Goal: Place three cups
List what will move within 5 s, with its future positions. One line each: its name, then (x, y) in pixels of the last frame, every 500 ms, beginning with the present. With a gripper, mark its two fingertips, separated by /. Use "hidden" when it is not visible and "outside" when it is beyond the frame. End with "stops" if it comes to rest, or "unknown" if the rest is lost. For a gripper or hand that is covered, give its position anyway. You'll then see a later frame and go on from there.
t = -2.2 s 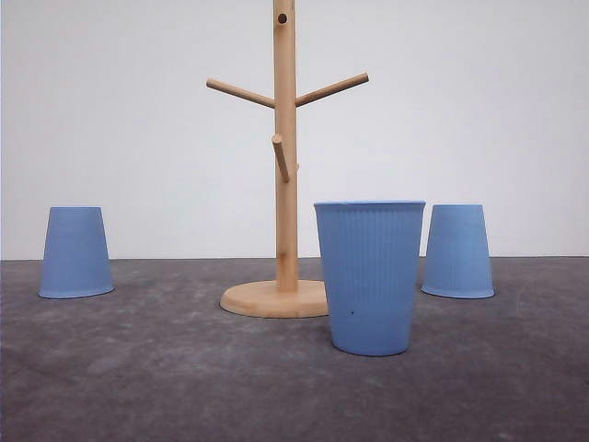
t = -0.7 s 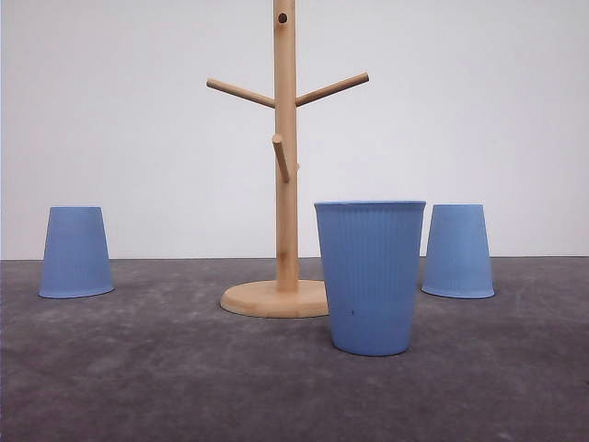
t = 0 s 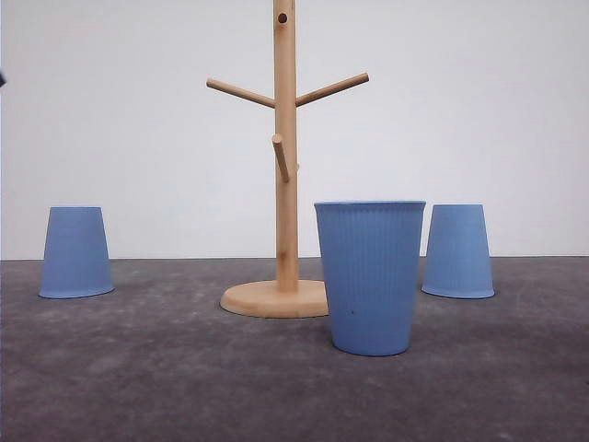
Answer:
blue ribbed cup: (75, 253) (75, 253) (75, 253) (75, 253) (75, 253) (75, 253) (76, 252) (75, 251) (81, 205) (121, 138) (153, 90)
robot's left gripper: outside outside outside/(2, 124) (41, 163)/(87, 155) (50, 225)/(92, 218) (65, 228)/(105, 222) (70, 231)/(95, 227) (68, 229)/(92, 226) (59, 197)/(83, 187) (90, 126)/(107, 105) (111, 73)/(119, 47)

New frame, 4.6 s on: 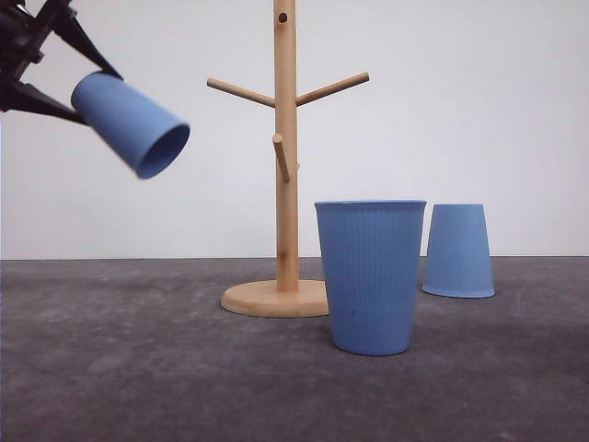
blue ribbed cup: (131, 125) (159, 81) (198, 87) (216, 101) (219, 108) (220, 113) stops
robot's left gripper: (98, 116)/(113, 94) (119, 69)/(127, 42) (172, 76)/(182, 50) (186, 86)/(198, 61) (186, 105)/(205, 66) (184, 110)/(208, 62) (167, 130)/(197, 81) (107, 63)/(139, 37) (65, 97)/(104, 74) (41, 123)/(83, 100) (40, 124)/(83, 100)
robot's right gripper: outside outside outside outside outside outside outside outside outside (563, 105)/outside (443, 143)/(494, 156)

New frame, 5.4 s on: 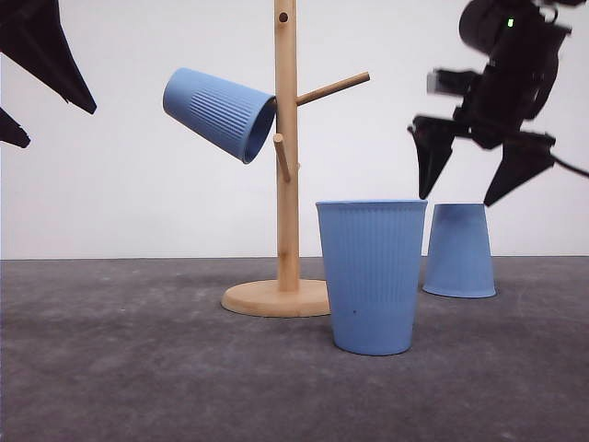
blue ribbed cup: (458, 252) (459, 252) (460, 252) (465, 231) (464, 145) (463, 56) (432, 52) (409, 70) (369, 93) (355, 104) (352, 109)
robot's right gripper: (426, 204)/(476, 212) (430, 230)/(477, 238) (435, 235)/(463, 240) (444, 213)/(472, 219) (439, 80)/(465, 92) (469, 8)/(490, 39) (451, 7)/(460, 42) (421, 30)/(429, 64) (379, 56)/(389, 89) (368, 64)/(382, 106) (367, 60)/(385, 110)

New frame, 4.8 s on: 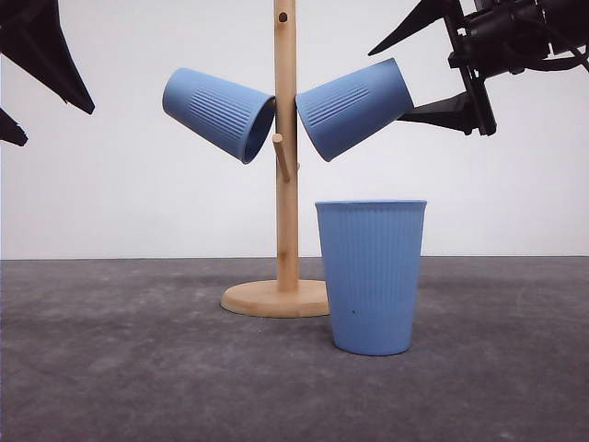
blue ribbed cup: (370, 274) (370, 274) (370, 274) (370, 274) (381, 264) (339, 112) (308, 31) (291, 12) stops
robot's left gripper: (38, 122)/(81, 100) (38, 122)/(81, 100) (38, 122)/(81, 100) (37, 124)/(80, 101) (37, 129)/(80, 105) (115, 105)/(141, 22) (202, 77)/outside (272, 79)/outside (281, 51)/outside (281, 40)/outside (281, 40)/outside
robot's right gripper: (366, 60)/(383, 110) (389, 48)/(408, 99) (405, 80)/(447, 130) (376, 227)/(426, 252) (407, 266)/(407, 266) (363, 156)/(363, 157) (329, 67)/(329, 68) (318, 52)/(318, 52) (313, 49)/(314, 50) (311, 34)/(319, 64) (335, 34)/(349, 87)

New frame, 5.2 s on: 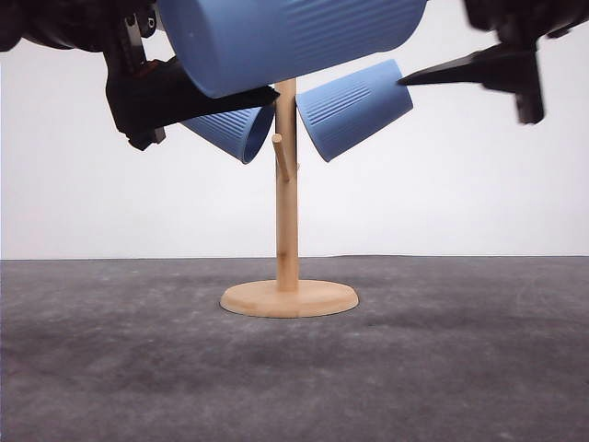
blue ribbed cup: (293, 15) (298, 38) (261, 72) (252, 120) (262, 162) (265, 168) (271, 173) stops
robot's left gripper: (280, 44)/outside (285, 62)/outside (269, 72)/(283, 14) (255, 147)/(268, 102) (267, 171)/(277, 129) (262, 176)/(272, 133) (267, 170)/(277, 116) (268, 167)/(278, 113) (274, 159)/(284, 101) (264, 154)/(277, 94) (101, 132)/(132, 96)
robot's right gripper: (374, 24)/(386, 72) (433, 63)/(448, 100) (452, 110)/(473, 140) (452, 110)/(472, 140) (452, 110)/(472, 140) (451, 113)/(472, 143) (448, 113)/(469, 142) (448, 113)/(469, 142) (449, 113)/(470, 143) (450, 114)/(471, 144) (494, 164)/(522, 186)

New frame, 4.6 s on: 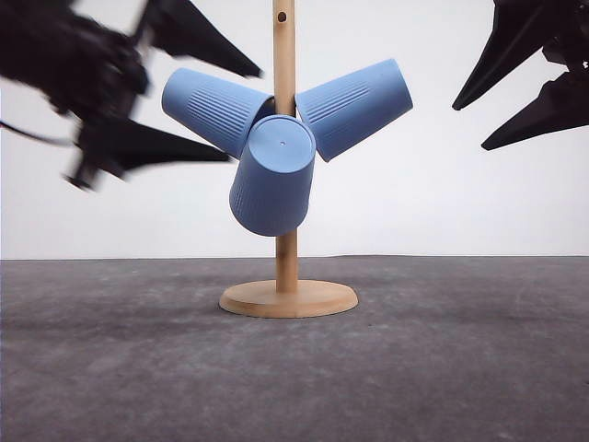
robot's left gripper: (244, 140)/(260, 80) (75, 119)/(107, 90) (16, 86)/(47, 66) (28, 81)/(28, 81) (21, 72)/(21, 72) outside outside stops
robot's right gripper: (451, 115)/(472, 145) (510, 177)/(539, 195) (526, 90)/(551, 103) (546, 107)/(547, 107) (545, 106)/(547, 107) (545, 106)/(547, 107) (545, 106)/(547, 107) (545, 106)/(546, 106) outside outside outside

